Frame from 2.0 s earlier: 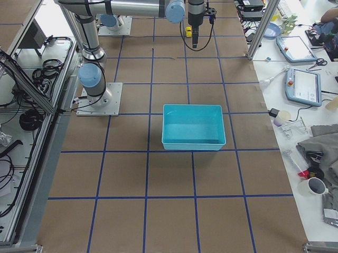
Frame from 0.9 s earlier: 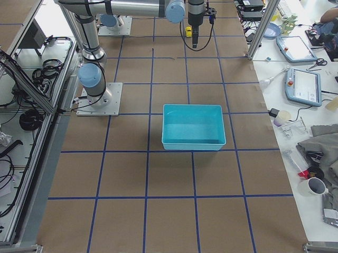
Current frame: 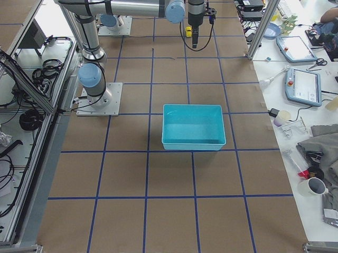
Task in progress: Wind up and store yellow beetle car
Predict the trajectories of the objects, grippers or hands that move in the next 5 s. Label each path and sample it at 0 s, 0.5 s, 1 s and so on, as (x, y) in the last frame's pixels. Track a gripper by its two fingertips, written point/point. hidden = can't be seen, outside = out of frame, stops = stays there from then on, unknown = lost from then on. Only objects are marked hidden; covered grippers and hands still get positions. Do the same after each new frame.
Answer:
robot's left gripper: outside outside outside outside/(185, 0) (192, 7)/(184, 11) (193, 19)/(183, 20) (194, 25)/(184, 25) (195, 29)/(185, 28) (195, 29)/(185, 29) stops

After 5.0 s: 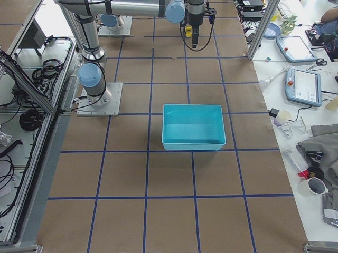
yellow beetle toy car: (189, 32) (189, 31) (189, 31) (189, 30) (188, 30) (188, 30) (188, 29) (187, 26) (187, 23) (188, 30) (189, 40)
robot's left gripper: (193, 30)/(184, 31) (191, 31)/(185, 32) (191, 29)/(186, 30) (191, 28)/(186, 29) (191, 29)/(186, 29) (191, 29)/(186, 30) (190, 29)/(185, 30) (190, 27)/(185, 27) (189, 23)/(184, 23) (189, 21)/(184, 21) (192, 19)/(182, 19)

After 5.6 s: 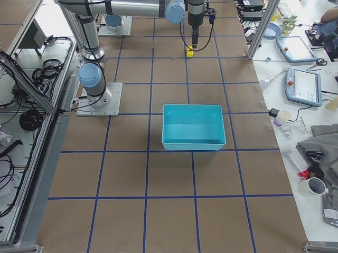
yellow beetle toy car: (190, 52) (192, 80) (194, 101) (195, 103) stops
robot's left gripper: (194, 18)/(184, 19) (195, 10)/(186, 14) outside/(187, 2) outside stops
robot's right gripper: (195, 38)/(194, 48) (195, 38)/(194, 48) (195, 38)/(194, 48) (195, 39)/(194, 49) (194, 40)/(193, 50) (193, 40)/(193, 50) (192, 40)/(192, 50) (191, 49)/(192, 59) (187, 76)/(194, 87) (186, 96)/(198, 103) (190, 100)/(204, 104)

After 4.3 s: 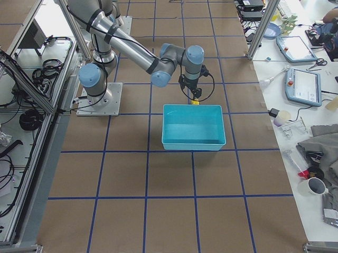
yellow beetle toy car: (195, 104) (195, 104) (195, 104) (196, 103) (202, 93) (204, 93) (199, 109) (194, 124) (192, 128) (190, 130) (189, 132)
robot's right gripper: (184, 89)/(194, 98) (189, 100)/(203, 104) (190, 102)/(204, 104) (191, 104)/(201, 106) (197, 96)/(204, 97) (206, 84)/(213, 84) (199, 107)/(208, 109) (190, 123)/(198, 124) (187, 127)/(194, 128) (184, 126)/(199, 128) (189, 113)/(206, 116)

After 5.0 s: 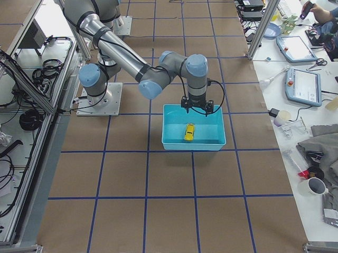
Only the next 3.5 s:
robot's right gripper: (189, 113)/(206, 116) (182, 85)/(199, 92) (181, 59)/(193, 70) (183, 41)/(189, 52) (188, 33)/(190, 43) (193, 31)/(195, 41) stops

